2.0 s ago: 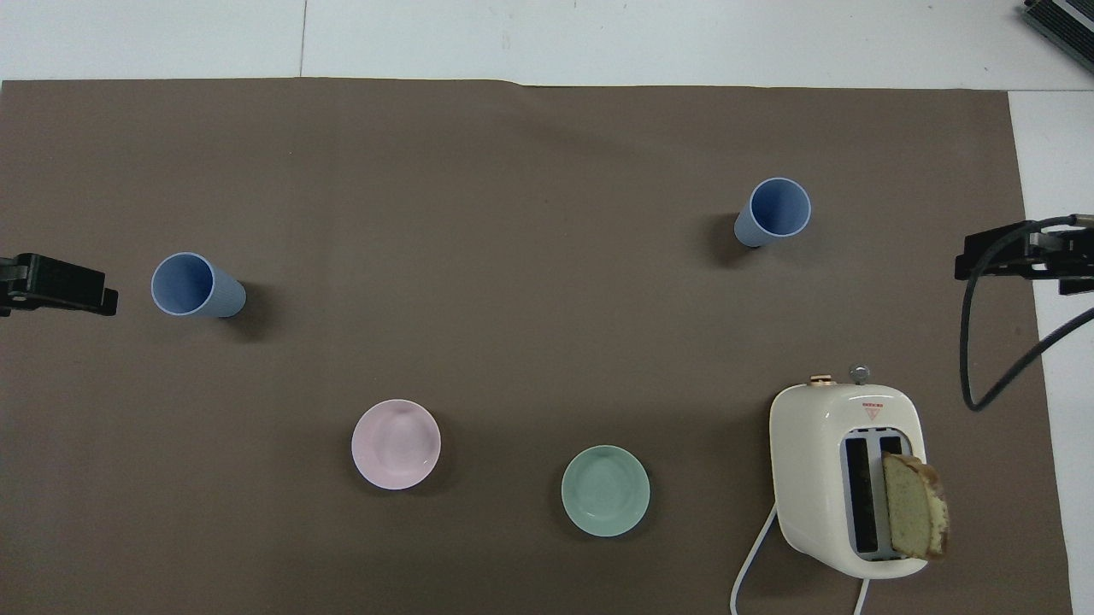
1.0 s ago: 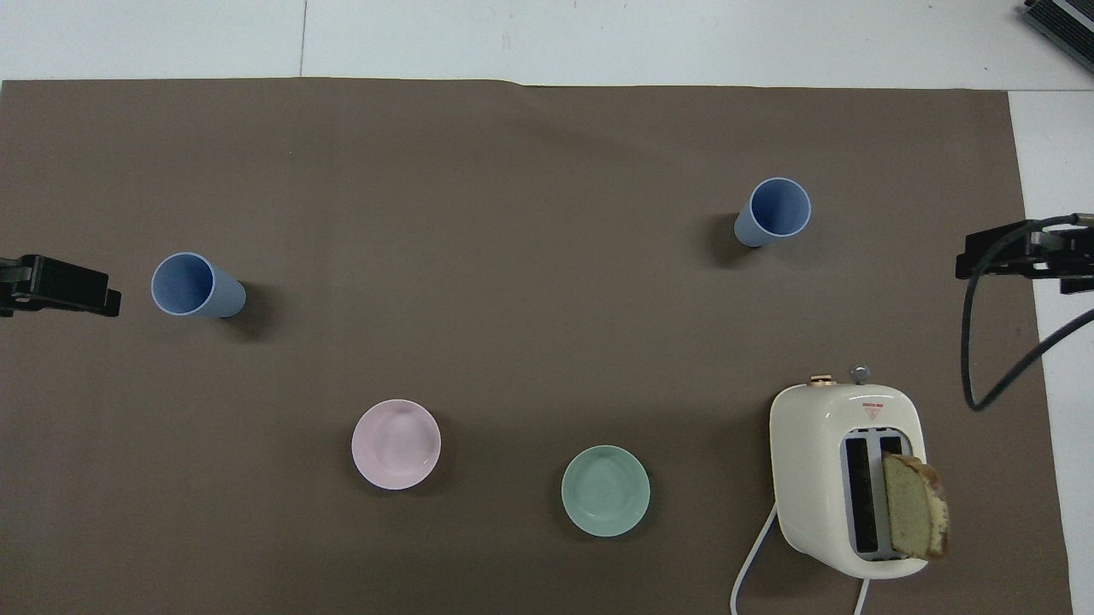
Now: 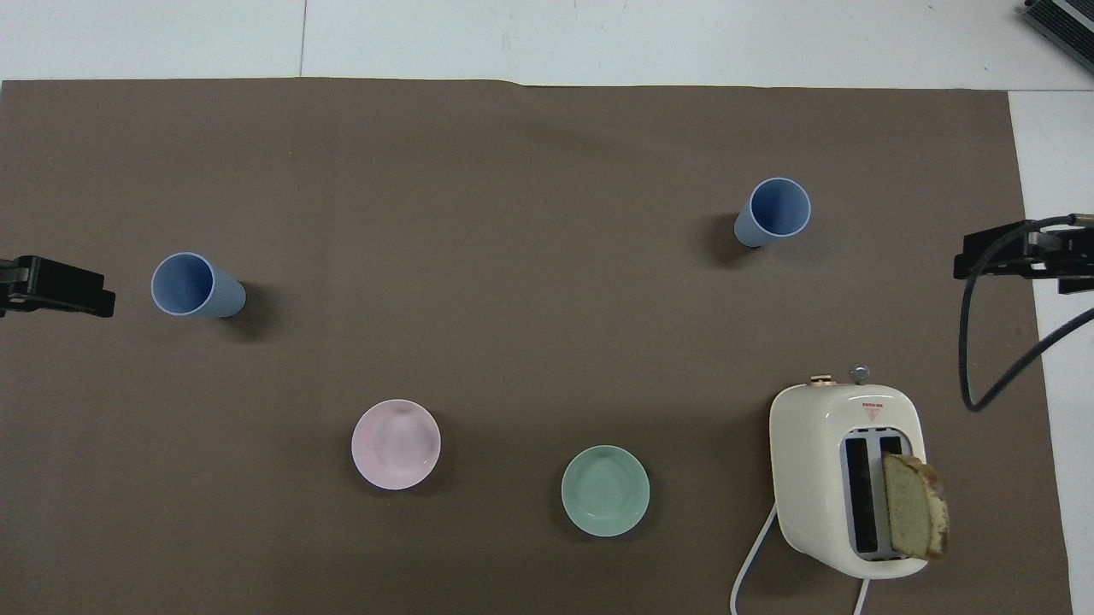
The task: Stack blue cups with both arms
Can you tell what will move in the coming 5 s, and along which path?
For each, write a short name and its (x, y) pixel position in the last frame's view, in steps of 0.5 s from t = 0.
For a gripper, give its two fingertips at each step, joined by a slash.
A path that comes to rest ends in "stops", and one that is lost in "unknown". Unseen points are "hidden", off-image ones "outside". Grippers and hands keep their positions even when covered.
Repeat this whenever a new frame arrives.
blue cup: (197, 285) (197, 285) (197, 285) (197, 285) (197, 285) (197, 285) (197, 285) (197, 285) (196, 283) (191, 266) (161, 202)
robot's left gripper: (101, 303)/outside (103, 304)/(1, 305) (95, 296)/outside (78, 283)/outside (84, 250)/outside (112, 246)/(34, 260) (172, 259)/(107, 276) (188, 278)/(125, 295) (185, 278)/(135, 291) (156, 266)/(154, 267) (105, 198)/(102, 199)
robot's right gripper: (1060, 281)/(961, 268) (1051, 281)/(952, 269) (1051, 280)/(952, 268) (1049, 279)/(950, 267) (1042, 267)/(944, 256) (1020, 234)/(926, 224) (961, 191)/(878, 182) (872, 180)/(800, 176) (845, 194)/(779, 190) (841, 211)/(787, 206) (816, 217)/(793, 215)

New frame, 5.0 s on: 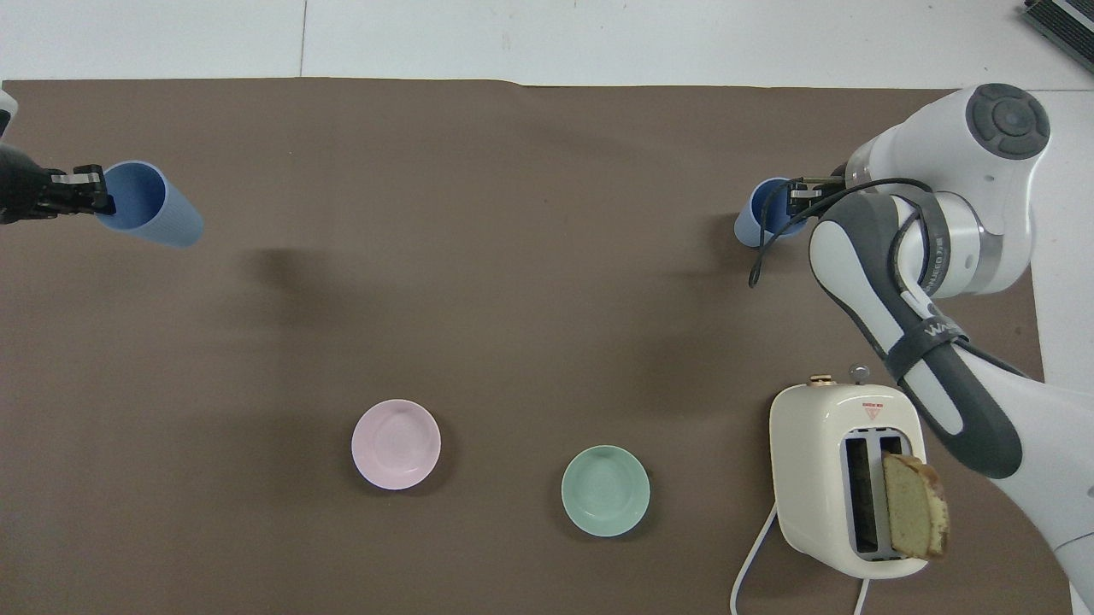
blue cup: (149, 203) (283, 187) (437, 229) (487, 262) (512, 283) (509, 289) stops
blue cup: (773, 212) (778, 212) (782, 208) (821, 204) (841, 208) (834, 217) (822, 225) (817, 238) (768, 249) (605, 267) (504, 273)
robot's left gripper: (103, 204)/(100, 205) (242, 187)/(239, 188) (410, 231)/(407, 231) (479, 269)/(477, 270) (484, 278)/(481, 278) (482, 287)/(480, 287) (485, 288)/(480, 288) (495, 273)/(439, 282) (391, 256)/(316, 267) (270, 284)/(182, 287) (166, 285)/(68, 286)
robot's right gripper: (818, 217)/(791, 215) (805, 214)/(801, 214) (808, 208)/(804, 208) (847, 194)/(844, 193) (902, 215)/(898, 214) (867, 221)/(862, 221) (852, 230)/(848, 230) (854, 240)/(850, 240) (805, 251)/(800, 251) (646, 274)/(642, 273) (536, 275)/(532, 275)

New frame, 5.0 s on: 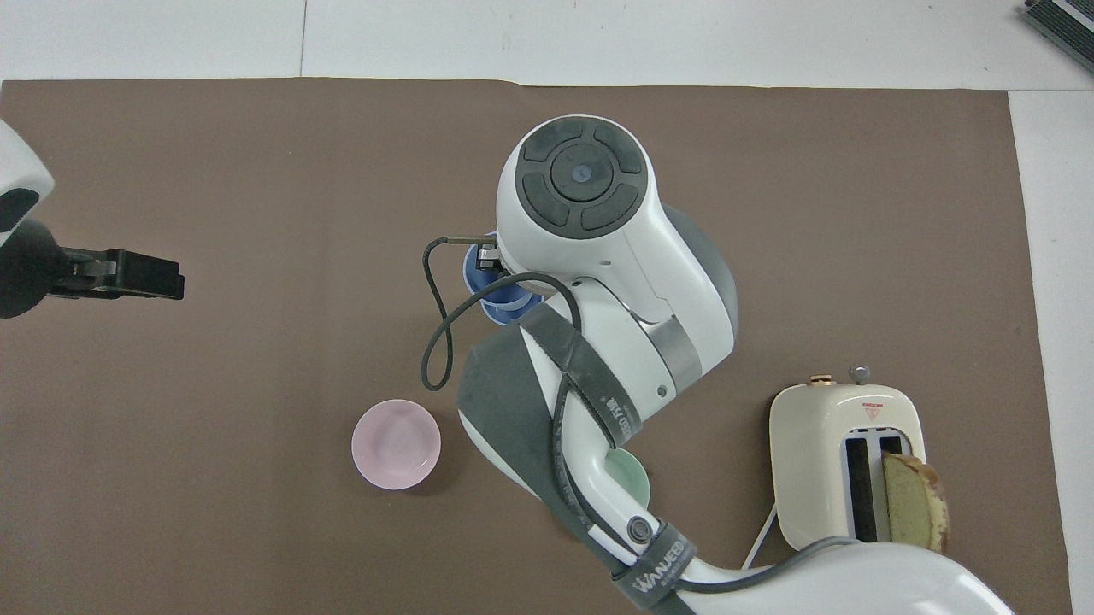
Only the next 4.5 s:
robot's left gripper: (173, 285)/(76, 286) (143, 296)/(50, 295) (154, 317)/(67, 314) (108, 313)/(12, 311) (105, 320)/(7, 317) (109, 327)/(12, 324) stops
robot's right gripper: (538, 276)/(534, 275) (528, 273)/(525, 273) (534, 278)/(531, 278) (542, 286)/(538, 285) (547, 295)/(530, 294) (631, 270)/(560, 261) (814, 261)/(726, 253) (965, 253)/(866, 247) (1018, 298)/(917, 290) (1014, 302)/(913, 295)

